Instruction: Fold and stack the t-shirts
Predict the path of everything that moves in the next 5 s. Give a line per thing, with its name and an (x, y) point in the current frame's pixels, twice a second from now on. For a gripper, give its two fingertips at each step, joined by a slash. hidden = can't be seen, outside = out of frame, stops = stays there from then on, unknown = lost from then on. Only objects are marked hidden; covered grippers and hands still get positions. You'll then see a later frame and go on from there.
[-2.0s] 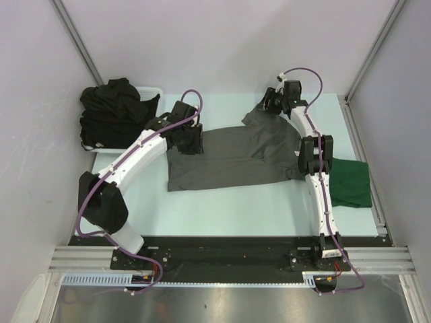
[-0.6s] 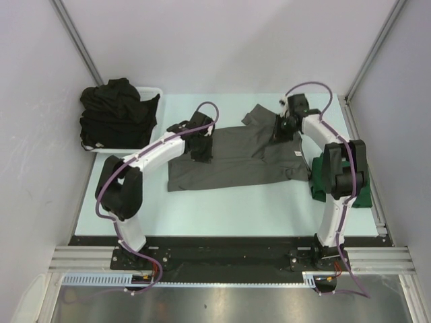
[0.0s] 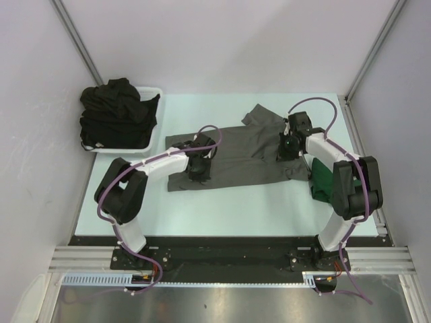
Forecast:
robot's left gripper: (205, 184)/(205, 184) (205, 183)/(205, 183) (212, 166)/(212, 166) (207, 173)/(207, 173) (206, 174)/(206, 174) (206, 174)/(206, 174) (204, 178)/(204, 178) (202, 180)/(202, 180) stops
robot's right gripper: (277, 160)/(277, 160) (282, 162)/(282, 162) (284, 161)/(284, 161) (284, 159)/(284, 159) (284, 162)/(284, 162) (284, 165)/(284, 165) (284, 170)/(284, 170) (284, 173)/(284, 173) (287, 163)/(287, 163) (286, 157)/(286, 157) (285, 156)/(285, 156)

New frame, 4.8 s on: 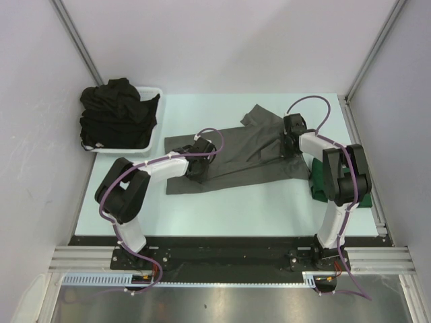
robot's right gripper: (286, 156)/(286, 156) (285, 155)/(285, 155) (284, 156)/(284, 156) (285, 161)/(285, 161) (285, 162)/(289, 163) (288, 145)/(290, 145) (295, 148)/(295, 148) (296, 148)/(296, 148) (297, 153)/(297, 153) (298, 158)/(298, 158) (298, 146)/(301, 146)

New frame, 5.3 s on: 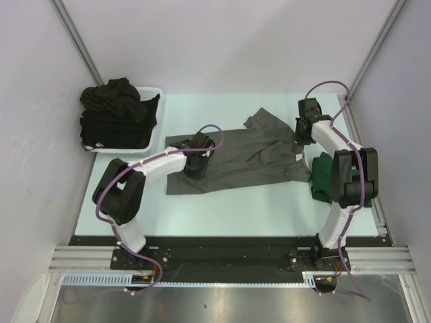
robot's left gripper: (199, 179)/(199, 179) (199, 179)/(199, 179) (198, 178)/(198, 178) (196, 179)/(196, 179) (195, 179)/(195, 179) (197, 174)/(197, 174) (200, 165)/(200, 165) (197, 171)/(197, 171) (194, 174)/(194, 174) (194, 177)/(194, 177) (191, 177)/(191, 177)
robot's right gripper: (301, 144)/(301, 144) (301, 163)/(301, 163) (300, 161)/(300, 161) (304, 160)/(304, 160) (304, 161)/(304, 161) (303, 168)/(303, 168) (310, 174)/(310, 174) (302, 161)/(302, 161) (300, 154)/(300, 154) (306, 151)/(306, 151) (306, 150)/(306, 150)

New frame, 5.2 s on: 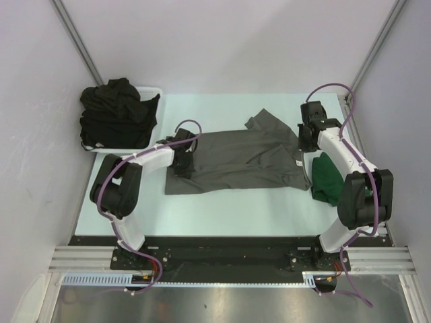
robot's left gripper: (189, 178)/(189, 178) (187, 178)/(187, 178) (183, 176)/(183, 176) (184, 170)/(184, 170) (184, 174)/(186, 174) (185, 171)/(188, 171) (185, 165)/(194, 165) (186, 168)/(196, 168) (184, 173)/(189, 173) (179, 174)/(193, 174) (181, 172)/(196, 172)
robot's right gripper: (306, 151)/(306, 151) (305, 155)/(305, 155) (304, 166)/(304, 166) (300, 167)/(300, 167) (299, 168)/(299, 168) (299, 165)/(299, 165) (299, 162)/(299, 162) (298, 161)/(298, 161) (247, 152)/(247, 152) (225, 165)/(225, 165) (217, 173)/(217, 173)

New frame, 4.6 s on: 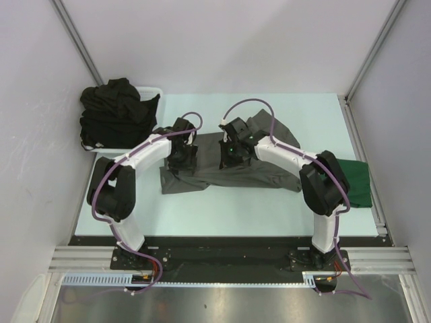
robot's left gripper: (179, 173)/(193, 174) (183, 170)/(197, 170) (186, 167)/(200, 167) (185, 166)/(200, 166) (183, 157)/(198, 158) (181, 165)/(196, 166) (180, 167)/(195, 167) (177, 172)/(192, 172) stops
robot's right gripper: (221, 168)/(221, 168) (218, 173)/(218, 173) (226, 177)/(226, 177) (230, 177)/(230, 177) (232, 178)/(232, 178) (237, 172)/(237, 172) (252, 155)/(252, 155) (270, 162)/(271, 162) (278, 153)/(282, 152) (276, 146)/(280, 146) (276, 147)/(280, 147)

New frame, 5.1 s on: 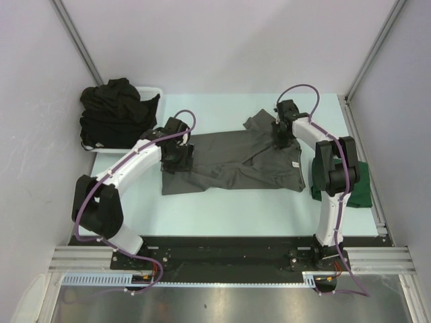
robot's left gripper: (175, 173)/(190, 173) (176, 173)/(191, 173) (176, 173)/(191, 173) (176, 173)/(191, 173) (176, 173)/(191, 173) (187, 174)/(187, 174) (189, 182)/(189, 182) (184, 183)/(184, 183) (182, 183)/(182, 183) (181, 183)/(181, 183) (181, 175)/(191, 175)
robot's right gripper: (276, 148)/(279, 148) (276, 155)/(276, 155) (279, 154)/(279, 154) (290, 149)/(290, 149) (290, 148)/(293, 148) (294, 133)/(297, 133) (289, 138)/(292, 138) (290, 141)/(293, 141) (289, 151)/(292, 151) (288, 162)/(290, 162) (284, 150)/(288, 150)

